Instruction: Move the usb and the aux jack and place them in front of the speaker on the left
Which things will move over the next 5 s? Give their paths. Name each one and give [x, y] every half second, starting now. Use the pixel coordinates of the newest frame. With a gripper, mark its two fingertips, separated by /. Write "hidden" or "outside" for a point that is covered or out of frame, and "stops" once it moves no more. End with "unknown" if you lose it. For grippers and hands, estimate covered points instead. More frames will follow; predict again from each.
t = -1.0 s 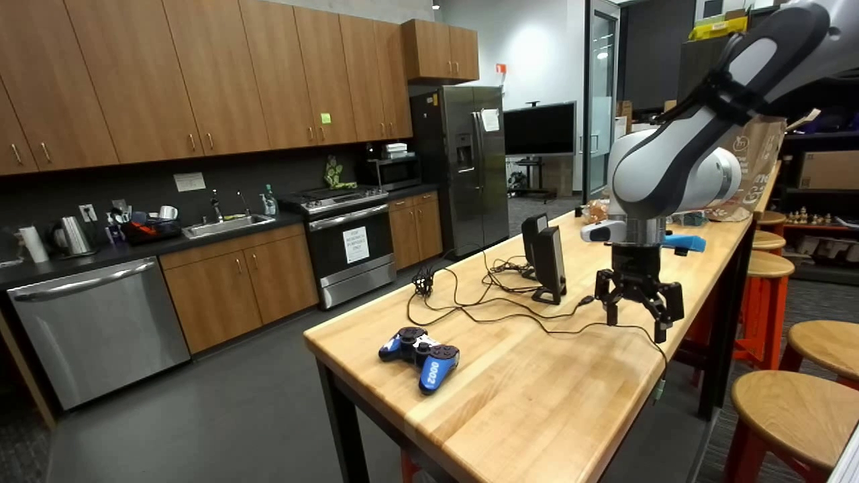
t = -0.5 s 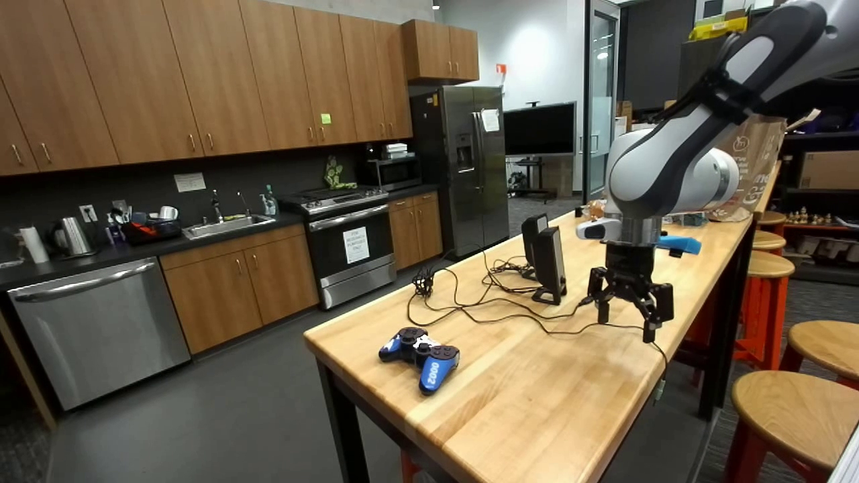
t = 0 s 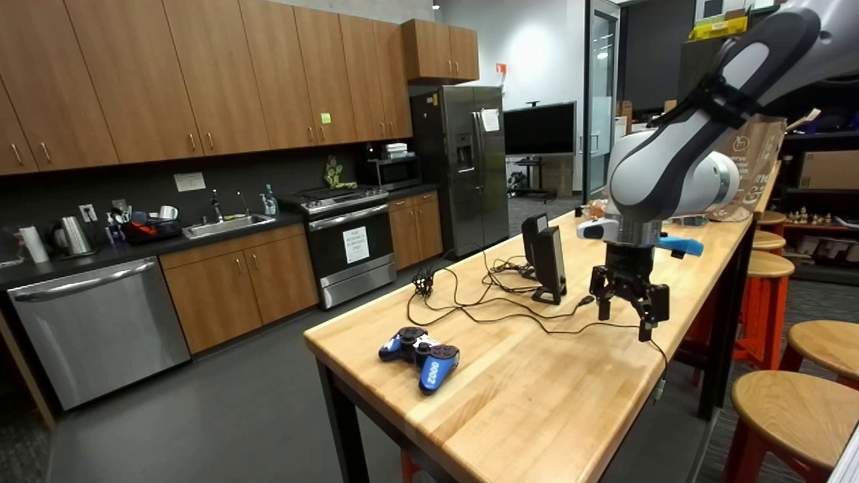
black cable with aux jack: [574, 331] [574, 331] [574, 331] [575, 327] [575, 314] [569, 286] [561, 269] [556, 262] [551, 264] [545, 272] [541, 286]
gripper: [604, 322]/[642, 341] [611, 330]/[645, 349] [612, 330]/[627, 340] [623, 332]/[624, 333] [619, 308]/[620, 308] [609, 270]/[610, 270] [603, 244]/[604, 245] [598, 232]/[599, 233] [588, 234]/[589, 235] [572, 242]/[576, 243] [566, 240]/[586, 247]

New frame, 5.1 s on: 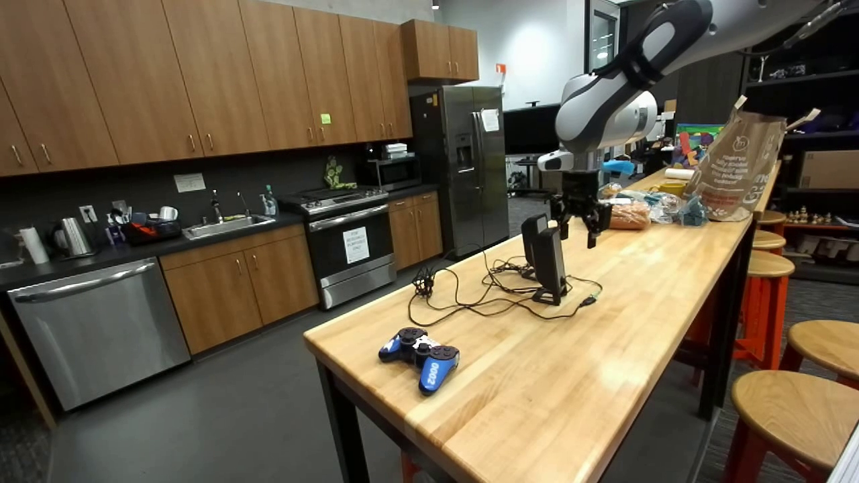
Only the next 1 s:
gripper: [566, 240]/[590, 248] [572, 247]/[608, 254] [582, 250]/[624, 252]

